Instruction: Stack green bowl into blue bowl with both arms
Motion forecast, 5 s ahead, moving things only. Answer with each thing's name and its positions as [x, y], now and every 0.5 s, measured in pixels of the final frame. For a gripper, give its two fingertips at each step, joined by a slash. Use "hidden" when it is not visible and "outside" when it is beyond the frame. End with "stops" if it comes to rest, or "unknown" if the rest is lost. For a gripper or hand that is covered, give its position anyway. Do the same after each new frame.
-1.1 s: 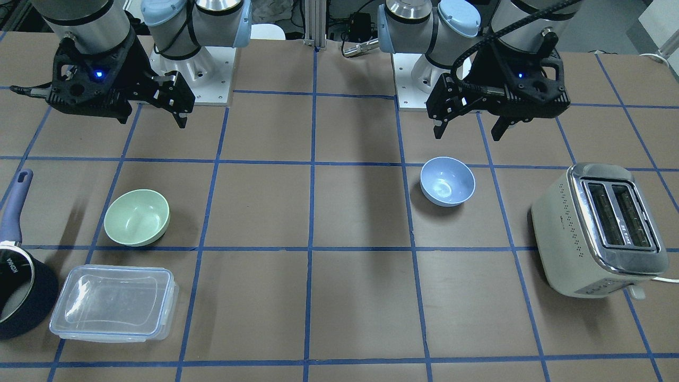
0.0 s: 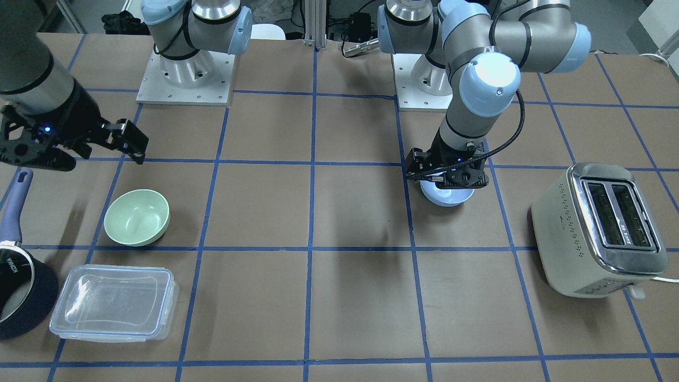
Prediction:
green bowl: [137, 218] [137, 218] [136, 217] [135, 216] [134, 215] [106, 214] [153, 216] [213, 220] [275, 227] [315, 238] [319, 250]
blue bowl: [447, 181] [447, 181] [428, 194] [406, 209] [384, 224] [332, 252] [322, 257] stops
robot's left gripper: [456, 175]/[417, 176] [441, 176]/[407, 177] [431, 181]/[411, 181] [416, 193]/[414, 193] [355, 223]/[353, 224] [299, 256]/[297, 256] [305, 260]/[280, 263] [386, 260]/[339, 260] [467, 226]/[418, 221] [482, 190]/[431, 185] [480, 181]/[431, 176]
robot's right gripper: [141, 160]/[92, 155] [113, 201]/[72, 196] [126, 221]/[89, 217] [129, 219]/[110, 217] [113, 213]/[111, 212] [83, 211]/[81, 211] [86, 210]/[84, 210] [159, 219]/[157, 219] [261, 227]/[259, 227] [290, 236]/[288, 236] [297, 249]/[286, 249]

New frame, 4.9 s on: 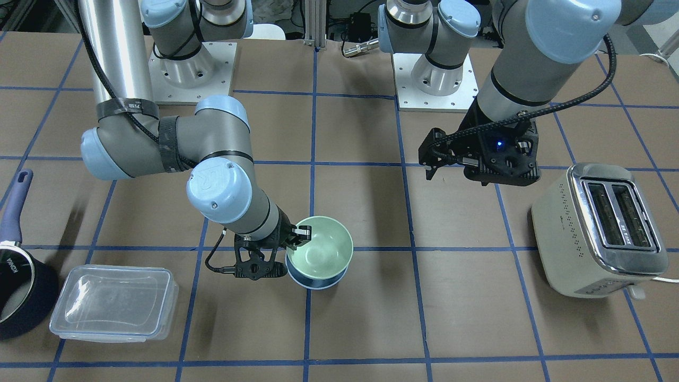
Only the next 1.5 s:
robot's right gripper: [294, 244]/[289, 244] [290, 246]/[259, 246] [217, 183]/[169, 181] [192, 133]/[141, 129]

